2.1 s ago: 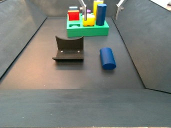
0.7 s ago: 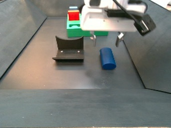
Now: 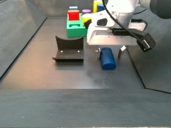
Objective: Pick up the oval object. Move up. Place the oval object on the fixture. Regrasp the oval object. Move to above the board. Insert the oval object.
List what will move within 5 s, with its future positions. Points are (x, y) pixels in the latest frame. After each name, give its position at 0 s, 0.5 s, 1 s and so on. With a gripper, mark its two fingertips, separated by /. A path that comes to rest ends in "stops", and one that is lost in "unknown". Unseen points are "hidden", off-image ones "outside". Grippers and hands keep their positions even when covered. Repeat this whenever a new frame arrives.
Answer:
blue oval peg: (108, 59) (112, 60) (114, 60) (115, 58) (117, 48) (119, 39) (123, 25) (120, 23) (108, 33) (96, 36) (83, 30)
gripper: (100, 57)/(118, 57) (105, 58)/(113, 58) (106, 58)/(114, 58) (107, 56)/(115, 56) (108, 47)/(117, 47) (109, 38)/(119, 38) (112, 25)/(122, 25) (113, 23)/(123, 23) (101, 33)/(112, 33) (91, 37)/(101, 38) (79, 29)/(89, 29)

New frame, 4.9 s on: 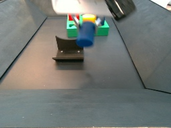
blue oval peg: (86, 34) (73, 16) (68, 16) (69, 26) (70, 38) (69, 45) stops
gripper: (82, 33)/(92, 34) (68, 13)/(78, 14) (63, 11)/(74, 12) (64, 18)/(74, 18) (65, 34)/(74, 34) (65, 41)/(73, 41) (60, 41)/(78, 41) (56, 29)/(77, 28) (55, 16)/(77, 15) (56, 4)/(78, 2) (56, 5)/(78, 3)

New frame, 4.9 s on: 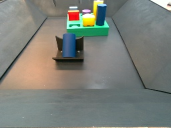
blue oval peg: (69, 45) (69, 45) (69, 45) (69, 45) (69, 45) (69, 45) (69, 45) (69, 45) (70, 45) (70, 34) (71, 16)
gripper: (56, 5)/(78, 2) (56, 6)/(78, 3) (56, 5)/(79, 3) (56, 4)/(80, 3) (55, 3)/(80, 2) (59, 23)/(81, 21) (61, 36)/(81, 34) (61, 44)/(80, 42) (64, 43)/(76, 42) (66, 31)/(75, 31) (67, 13)/(76, 13)

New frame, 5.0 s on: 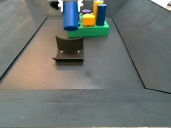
blue oval peg: (71, 16) (73, 1) hidden hidden hidden hidden hidden hidden (87, 0) (87, 3) (85, 5)
gripper: (67, 13)/(76, 13) outside outside outside outside outside outside outside outside outside (83, 4)/(88, 4)

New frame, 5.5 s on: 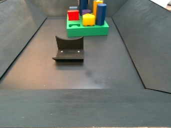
blue oval peg: (83, 6) (88, 6) (87, 6) (84, 7) (85, 7) (87, 7) (87, 7) (87, 6) (88, 6) (87, 6) (85, 6)
gripper: (80, 4)/(86, 3) (84, 4)/(90, 4) (84, 4)/(89, 4) (80, 4)/(86, 4) (82, 4)/(88, 4) (83, 4)/(89, 4) (84, 4)/(89, 4) (84, 4)/(90, 4) (84, 4)/(89, 3) (84, 4)/(90, 4) (83, 5)/(89, 4)

